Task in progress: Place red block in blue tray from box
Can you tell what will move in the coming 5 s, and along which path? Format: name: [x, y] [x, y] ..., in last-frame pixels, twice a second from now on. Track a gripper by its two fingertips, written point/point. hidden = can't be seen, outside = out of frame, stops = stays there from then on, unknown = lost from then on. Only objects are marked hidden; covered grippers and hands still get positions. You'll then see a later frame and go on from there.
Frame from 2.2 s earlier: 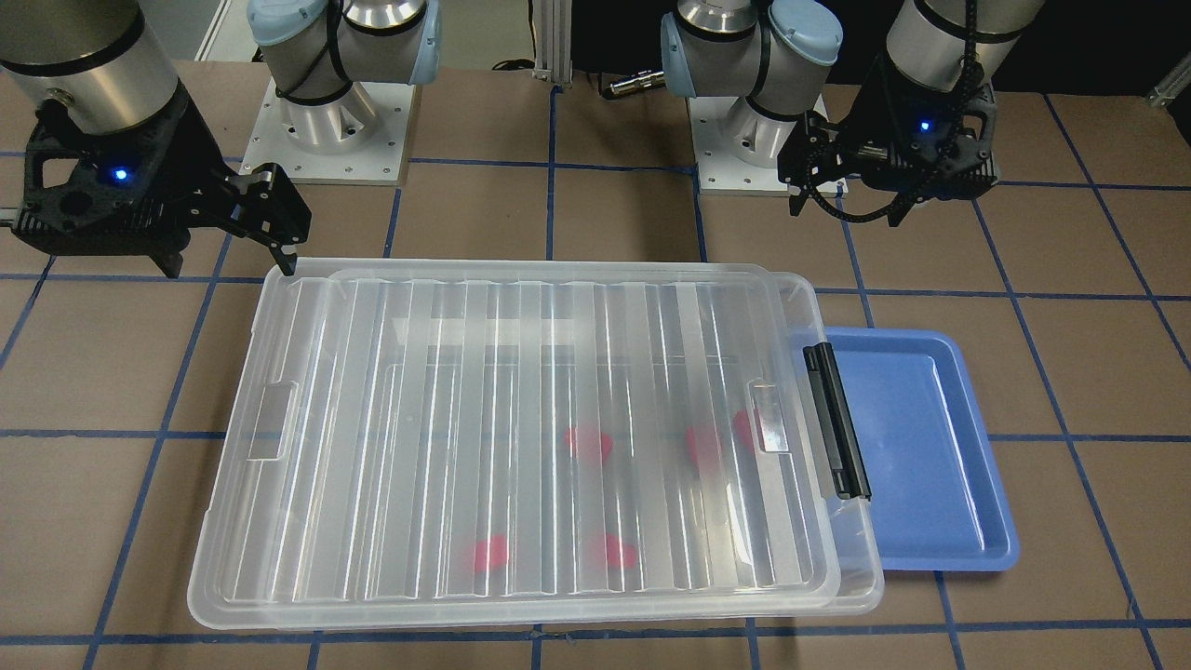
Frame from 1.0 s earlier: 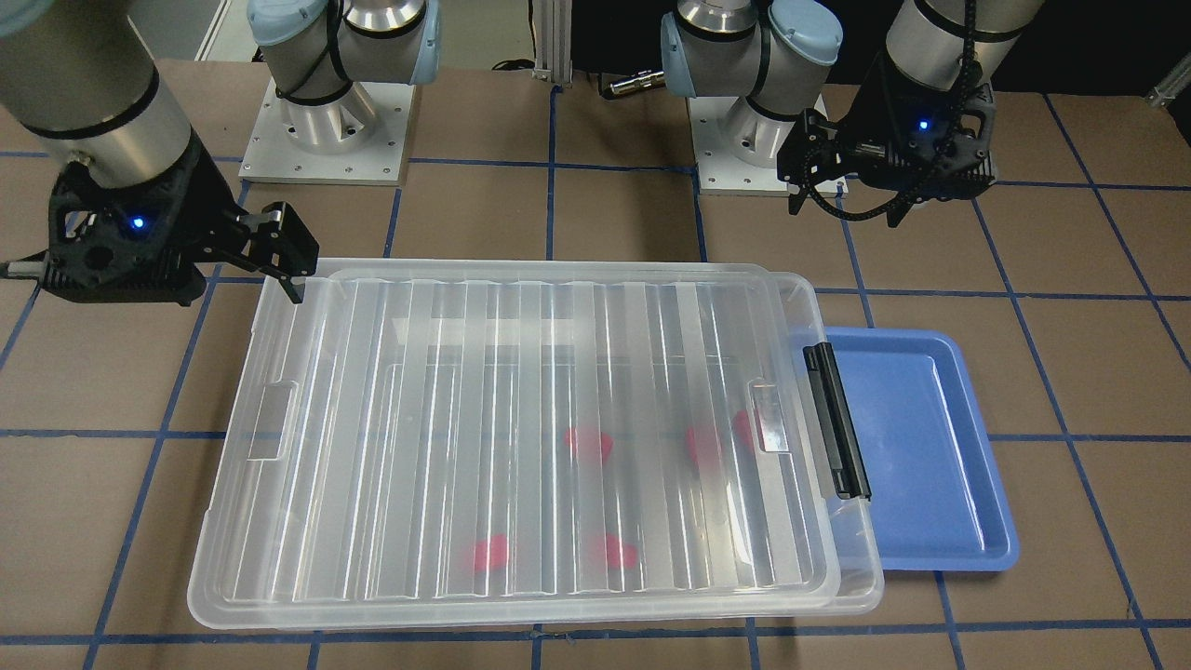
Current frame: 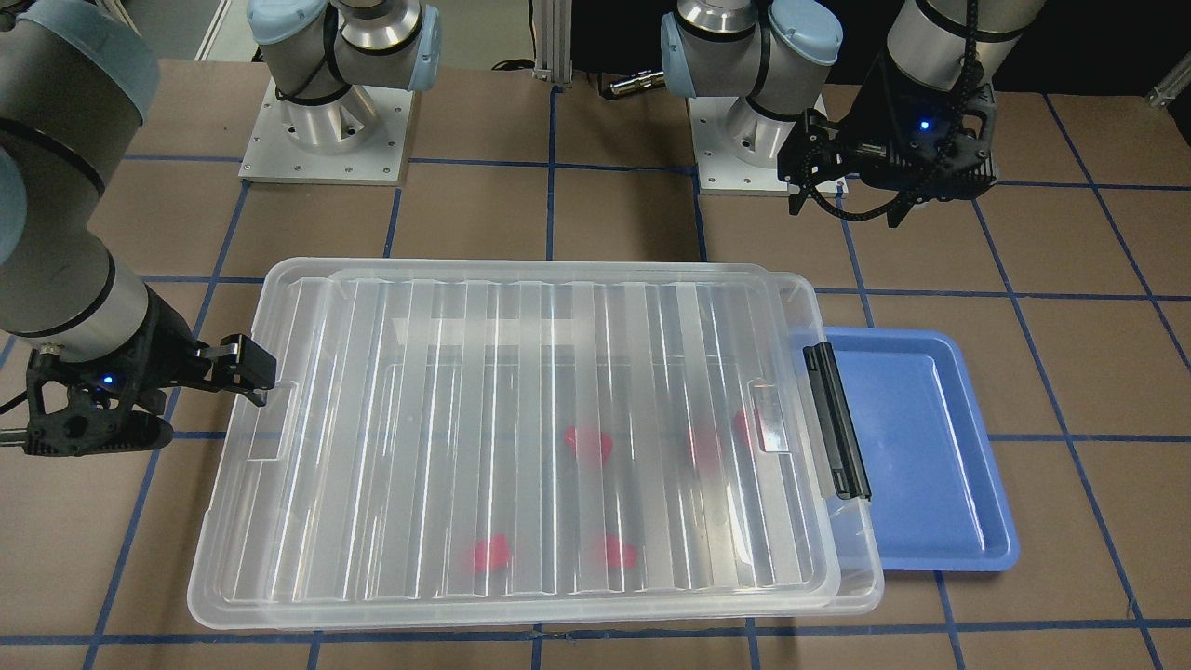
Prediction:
clear plastic box lid: [519, 426] [519, 426] [509, 427] [480, 428] [433, 429] [386, 430] [358, 429] [335, 429] [317, 428] stops
robot's left gripper: [885, 224]/[797, 211] [884, 229]/[797, 216] [885, 234]/[798, 221] [885, 237]/[798, 225] [883, 249]/[797, 237] [864, 304]/[782, 293] [820, 340]/[740, 329] [787, 384]/[716, 375] [762, 406]/[696, 397] [752, 429]/[688, 420] [746, 443]/[684, 434]
robot's right gripper: [262, 396]/[169, 404] [267, 418]/[179, 426] [251, 424]/[163, 432] [214, 433]/[123, 442] [148, 438]/[55, 446] [106, 436]/[11, 446] [75, 435]/outside [41, 433]/outside [25, 432]/outside [24, 431]/outside [12, 437]/outside

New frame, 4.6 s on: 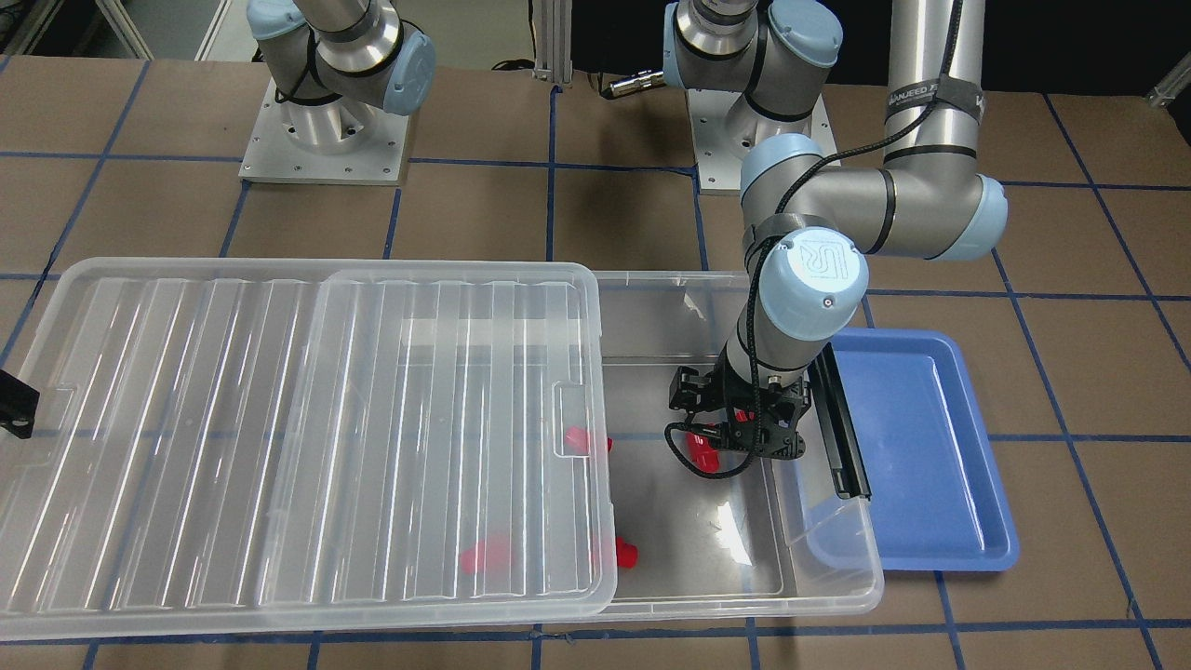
red block: [703, 448] [703, 448] [703, 448] [705, 448] [709, 445] [715, 438] [784, 420] [874, 399] [965, 378] [949, 394] [929, 412]
robot's left gripper: [751, 431]/[688, 422] [745, 445]/[684, 436] [738, 453]/[680, 444] [722, 454]/[685, 449] [713, 454]/[694, 451] [720, 442]/[699, 439] [749, 391]/[726, 388] [872, 369]/[847, 368] [967, 374]/[944, 372] [944, 400]/[924, 397] [921, 422]/[902, 420]
robot's right gripper: [24, 431]/outside [7, 438]/outside [56, 377]/outside [248, 311]/[136, 304] [353, 284]/[245, 280] [358, 280]/[251, 277] [358, 280]/[250, 277] [357, 281]/[250, 278] [357, 281]/[250, 278] [357, 281]/[250, 279] [342, 287]/[234, 283]

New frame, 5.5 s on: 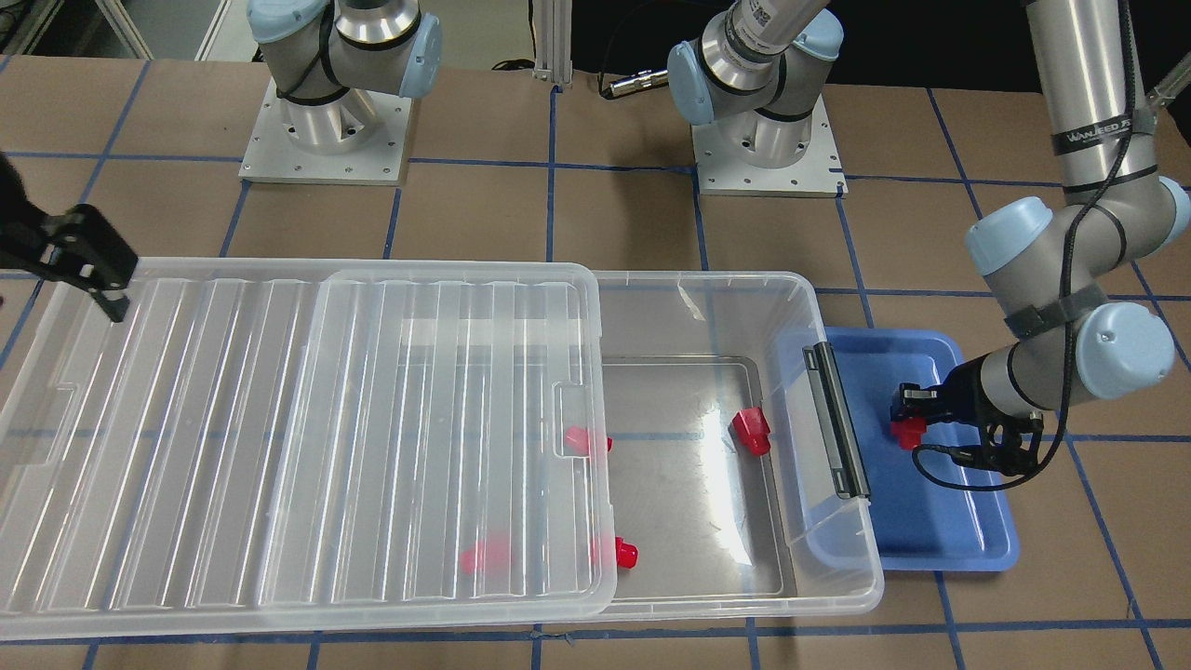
clear plastic box lid: [313, 428] [313, 428] [313, 428] [321, 428] [359, 428] [397, 428] [440, 428] [502, 428] [515, 428] stops
robot's left gripper: [911, 429]/[893, 426] [938, 431]/[884, 423] [968, 422]/[903, 414] [1013, 383]/[940, 376] [991, 333]/[911, 331] [909, 290]/[822, 288] [874, 259]/[787, 253] stops
robot's right gripper: [126, 314]/[8, 312] outside outside outside [18, 419]/outside [63, 428]/outside [130, 435]/[34, 447] [203, 439]/[107, 450] [232, 439]/[136, 450] [196, 419]/[88, 430] [246, 299]/[129, 304]

